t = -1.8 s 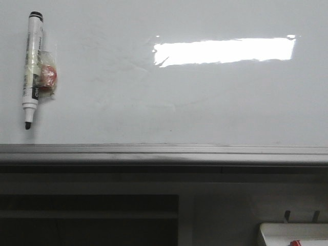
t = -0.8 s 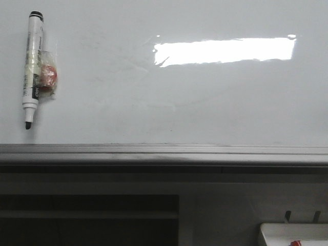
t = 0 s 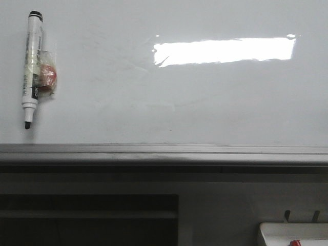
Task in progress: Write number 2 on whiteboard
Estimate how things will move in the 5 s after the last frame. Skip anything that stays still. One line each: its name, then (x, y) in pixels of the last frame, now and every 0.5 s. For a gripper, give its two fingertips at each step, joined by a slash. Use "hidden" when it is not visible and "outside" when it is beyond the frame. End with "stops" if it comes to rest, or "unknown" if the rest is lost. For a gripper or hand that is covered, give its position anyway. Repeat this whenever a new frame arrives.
white marker with taped red magnet: (33, 70) (33, 70) (33, 70) (33, 70) (33, 70) (35, 64) (44, 41) (66, 42) (80, 44) (80, 44) (77, 42)
left gripper: outside outside outside (48, 98)/(26, 88) (43, 97)/(30, 90) (39, 92)/(34, 88) (41, 76)/(36, 70) (52, 87)/(47, 69) (59, 94)/(53, 68) (59, 94)/(53, 69) (53, 84)/(44, 54)
right gripper: outside outside outside outside outside outside outside outside (221, 3)/(219, 2) (146, 11)/(148, 7) (99, 12)/(104, 7)

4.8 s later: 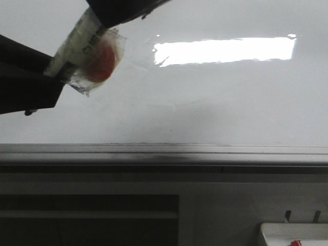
white marker with taped red magnet: (79, 45) (94, 29) (137, 0) (140, 14) (167, 0) (142, 58) (192, 63) (175, 44) (158, 24) (142, 20) (126, 21)
left gripper: (59, 95)/(53, 69) (50, 78)/(38, 45) outside outside outside outside outside outside (100, 79)/(86, 48) (105, 76)/(90, 50) (111, 73)/(95, 53)
right gripper: (99, 15)/(105, 10) (98, 10)/(104, 5) outside (153, 0)/(156, 0) outside (150, 44)/(155, 39) (200, 51)/(204, 47) outside outside outside outside

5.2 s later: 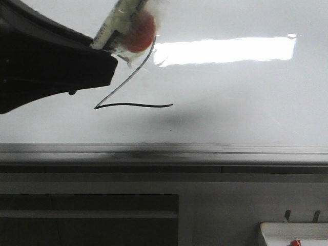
white marker with taped red magnet: (120, 21) (58, 48) (35, 64) stops
left gripper: (113, 72)/(97, 54) (64, 82)/(48, 53) (47, 95)/(30, 52) (58, 90)/(33, 46) outside outside outside outside outside outside outside

